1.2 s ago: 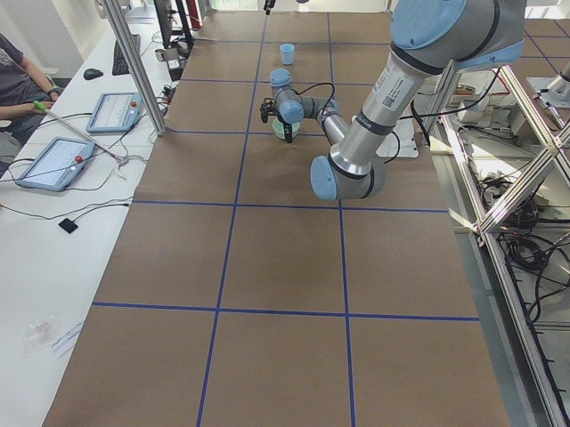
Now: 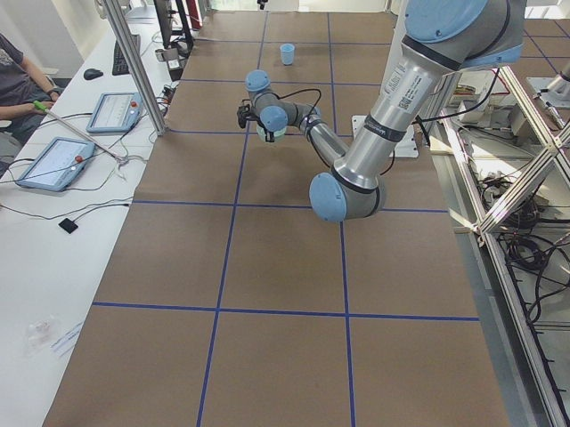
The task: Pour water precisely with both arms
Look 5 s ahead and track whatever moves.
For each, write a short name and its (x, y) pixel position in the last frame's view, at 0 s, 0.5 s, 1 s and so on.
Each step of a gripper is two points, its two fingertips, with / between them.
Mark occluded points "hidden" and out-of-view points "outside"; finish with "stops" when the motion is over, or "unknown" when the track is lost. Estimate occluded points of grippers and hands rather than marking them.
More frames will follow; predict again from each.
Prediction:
pale green bowl: (272, 130) (269, 171) (267, 210) (264, 230) (262, 243) stops
robot's left gripper: (272, 142)/(272, 142) (262, 180)/(262, 180) (260, 222)/(261, 222) (259, 245)/(259, 245) (259, 257)/(259, 255) (252, 265)/(257, 250) (232, 264)/(240, 239) (217, 275)/(225, 247) (222, 286)/(228, 255) (225, 287)/(231, 256) (232, 286)/(239, 254)
robot's right gripper: (261, 7)/(258, 2) (261, 6)/outside (266, 8)/outside (268, 6)/outside (268, 5)/outside (268, 6)/outside (269, 6)/outside (274, 8)/(272, 0) stops

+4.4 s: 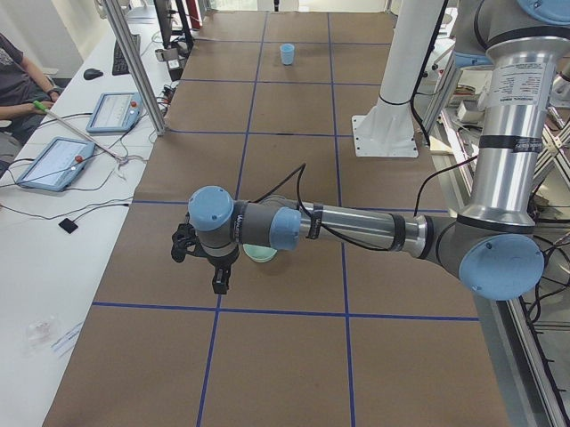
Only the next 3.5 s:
robot's left gripper: (225, 287)/(231, 256) (230, 287)/(237, 255) (249, 289)/(254, 257) (254, 289)/(260, 258) (256, 294)/(261, 262) (256, 297)/(260, 265) (258, 297)/(262, 265) (251, 293)/(257, 261)

